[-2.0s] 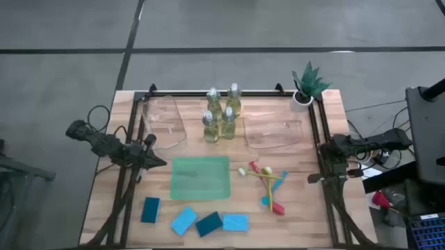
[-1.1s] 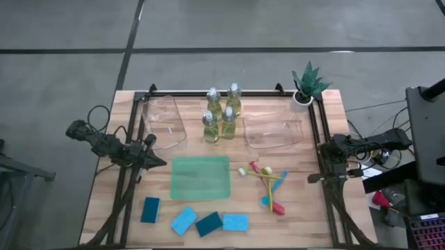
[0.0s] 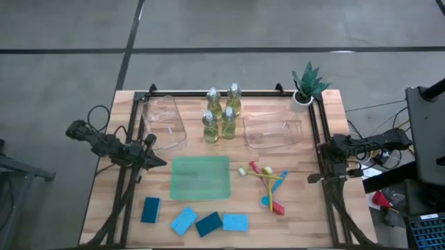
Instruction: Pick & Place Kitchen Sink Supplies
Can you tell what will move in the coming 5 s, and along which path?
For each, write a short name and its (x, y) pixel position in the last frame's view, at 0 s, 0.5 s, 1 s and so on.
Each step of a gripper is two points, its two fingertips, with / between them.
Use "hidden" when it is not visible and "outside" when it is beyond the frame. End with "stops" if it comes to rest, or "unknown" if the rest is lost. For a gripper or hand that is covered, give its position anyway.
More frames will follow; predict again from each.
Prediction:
robot's right gripper: (342, 201)/(342, 201) (342, 201)/(342, 201) (299, 183)/(299, 183) (280, 137)/(280, 137) (280, 134)/(280, 134) (271, 134)/(273, 130) (247, 122)/(254, 112) (229, 127)/(237, 115) (226, 126)/(234, 114) (225, 123)/(233, 111) (223, 126)/(230, 115)

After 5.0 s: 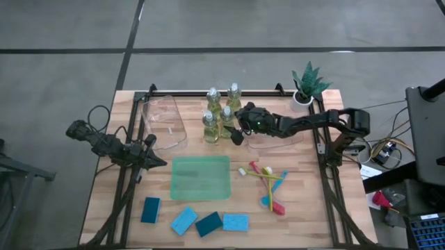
yellow dish soap bottle: (227, 123) (227, 123) (227, 122) (228, 118) (231, 118) (229, 129) (223, 148) (217, 159) stops
robot's right gripper: (224, 126)/(230, 115) (220, 123)/(227, 112) (221, 120)/(225, 113) (221, 116)/(226, 108) (228, 109)/(233, 101) (226, 126)/(230, 117) (217, 148)/(220, 137) (211, 157)/(215, 146) (208, 159)/(213, 149) stops

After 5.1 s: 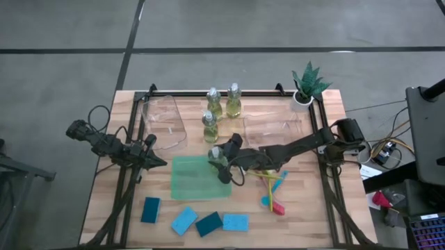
robot's right gripper: (208, 161)/(214, 147) (205, 157)/(211, 142) (200, 146)/(206, 131) (216, 123)/(224, 109) (236, 116)/(247, 105) (239, 114)/(248, 105) (239, 105)/(247, 96) (235, 104)/(243, 94) (227, 102)/(235, 92) (228, 97)/(234, 89) (232, 92)/(238, 84)

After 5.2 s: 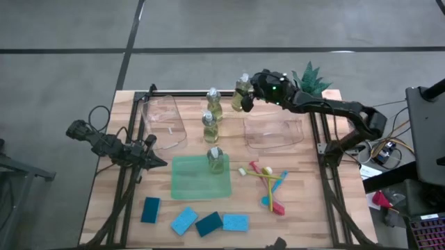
yellow dish soap bottle: (241, 94) (244, 98) (250, 128) (251, 162) (228, 181) (217, 183) (217, 180) stops
robot's right gripper: (236, 89)/(242, 81) (240, 93)/(245, 82) (246, 124)/(248, 113) (250, 163)/(249, 149) (222, 184)/(222, 169) (210, 190)/(210, 175) (213, 186)/(212, 172) (213, 185)/(212, 171) (215, 182)/(214, 169) (211, 184)/(211, 170) (209, 185)/(210, 167)

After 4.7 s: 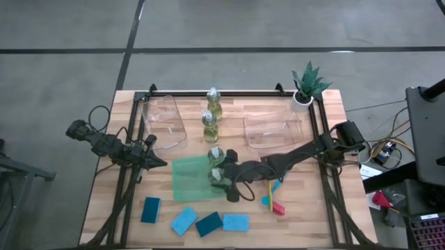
robot's right gripper: (211, 185)/(212, 170) (208, 185)/(209, 166) (203, 183)/(204, 163) (195, 161)/(198, 142) (199, 143)/(203, 126) (230, 150)/(239, 138) (255, 165)/(262, 150) (259, 176)/(263, 161) (260, 180)/(263, 166) (261, 182)/(265, 169) (260, 178)/(261, 174)

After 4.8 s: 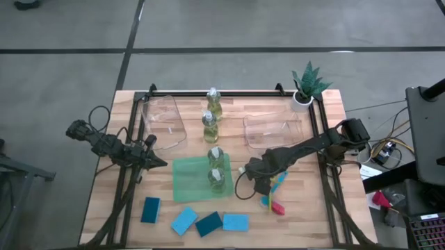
lime green dish brush: (259, 176) (259, 176) (259, 176) (259, 176) (258, 175) (259, 168) (266, 146) (271, 128) (272, 128) (270, 129) (269, 131)
robot's right gripper: (261, 180)/(264, 172) (258, 176)/(258, 176) (259, 180)/(260, 175) (262, 180)/(263, 175) (263, 180)/(263, 180) (264, 173)/(264, 172) (272, 149)/(272, 149) (277, 128)/(277, 128) (277, 129)/(277, 128) (271, 130)/(271, 130) (271, 127)/(270, 124)

